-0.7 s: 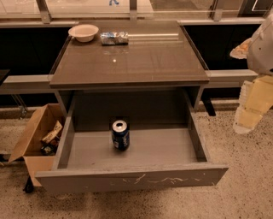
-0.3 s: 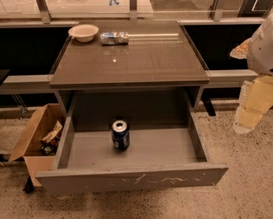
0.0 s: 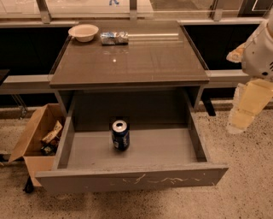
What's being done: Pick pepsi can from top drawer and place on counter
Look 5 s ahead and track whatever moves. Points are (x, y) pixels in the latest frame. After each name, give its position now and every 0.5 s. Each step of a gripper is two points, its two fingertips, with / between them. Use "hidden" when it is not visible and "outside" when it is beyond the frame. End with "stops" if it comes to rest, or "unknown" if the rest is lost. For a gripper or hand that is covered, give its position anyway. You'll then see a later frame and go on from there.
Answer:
blue pepsi can: (121, 135) (121, 135) (121, 135) (121, 135) (121, 135) (121, 135) (121, 135) (121, 136) (120, 137) (122, 135) (133, 120)
robot gripper with yellow fingers: (234, 130)/(229, 57) (197, 139)/(197, 77) (174, 144)/(177, 87) (159, 148)/(162, 93) (147, 154)/(148, 103) (135, 151)/(139, 107) (126, 152)/(133, 111) (119, 150)/(126, 115) (115, 144)/(120, 121) (116, 137)/(118, 121) (128, 121)/(130, 105)

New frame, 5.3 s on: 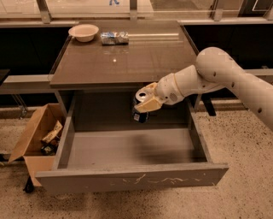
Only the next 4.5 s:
blue pepsi can: (141, 106) (142, 100) (146, 81) (148, 59) (151, 55) (153, 51) (153, 52) (152, 53) (151, 55) (152, 58)
robot gripper with yellow fingers: (136, 108)/(139, 91) (137, 100)/(140, 84) (140, 81)/(142, 64) (141, 57)/(145, 40) (144, 53)/(148, 38) (146, 48)/(150, 37) (145, 48)/(150, 37) (145, 49)/(150, 38) (143, 50)/(149, 39) (142, 53)/(148, 41)

